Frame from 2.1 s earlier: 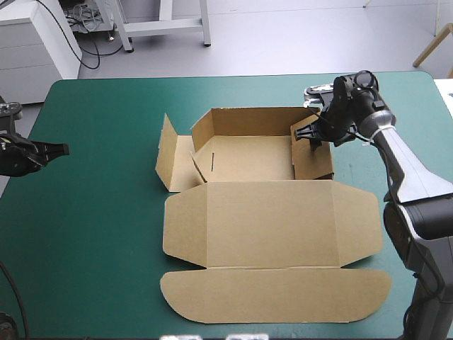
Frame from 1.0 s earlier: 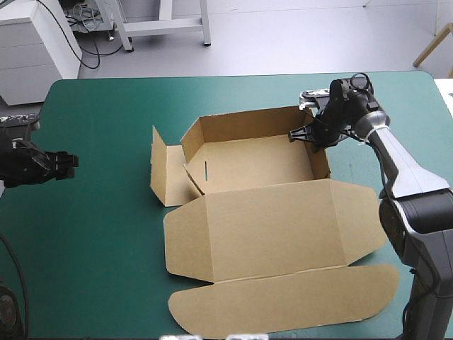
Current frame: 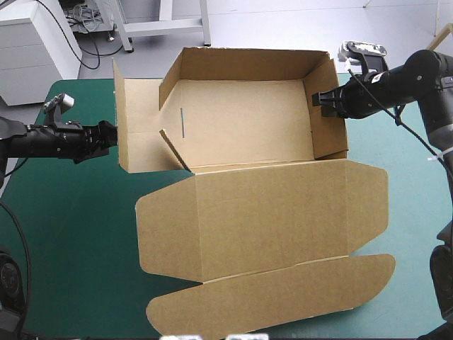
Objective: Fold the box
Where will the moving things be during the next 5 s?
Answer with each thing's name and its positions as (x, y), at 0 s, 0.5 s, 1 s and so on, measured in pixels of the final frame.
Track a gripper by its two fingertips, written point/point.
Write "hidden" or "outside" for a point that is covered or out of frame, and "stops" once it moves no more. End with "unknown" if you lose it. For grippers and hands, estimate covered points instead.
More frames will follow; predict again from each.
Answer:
brown cardboard box: (251, 186) (234, 195) (217, 204) (200, 214) (187, 224) (196, 227) (222, 228) (225, 233) stops
left gripper: (125, 133)/(125, 138) (132, 128)/(132, 133) (133, 140)/(133, 146) (135, 152)/(134, 158) (123, 163)/(118, 168) (132, 165)/(124, 168) (160, 166)/(153, 165) (171, 171)/(162, 170) (179, 171)/(157, 169) (184, 157)/(153, 154) (168, 120)/(139, 120)
right gripper: (322, 113)/(330, 111) (291, 125)/(299, 123) (267, 134)/(275, 132) (244, 142)/(251, 141) (234, 151)/(242, 150) (248, 153)/(255, 151) (274, 155)/(281, 153) (277, 166)/(285, 164) (275, 170)/(290, 166) (272, 156)/(295, 152) (273, 140)/(297, 137)

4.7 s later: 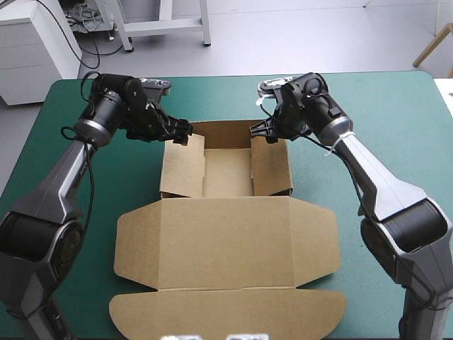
brown cardboard box: (227, 234) (227, 234) (227, 234) (227, 234) (267, 224) (327, 209) (383, 196) (393, 198) (402, 200) stops
left gripper: (184, 144)/(153, 142) (153, 97)/(127, 100) (128, 133)/(107, 124) (109, 240)/(96, 210) (104, 292)/(93, 253) (106, 312)/(95, 271) (108, 330)/(96, 287) stops
right gripper: (270, 142)/(295, 140) (275, 138)/(299, 135) (275, 147)/(299, 144) (272, 160)/(294, 156) (318, 158)/(334, 155) (388, 150)/(395, 149) (452, 142)/(452, 143) outside outside outside (397, 261)/(425, 249)

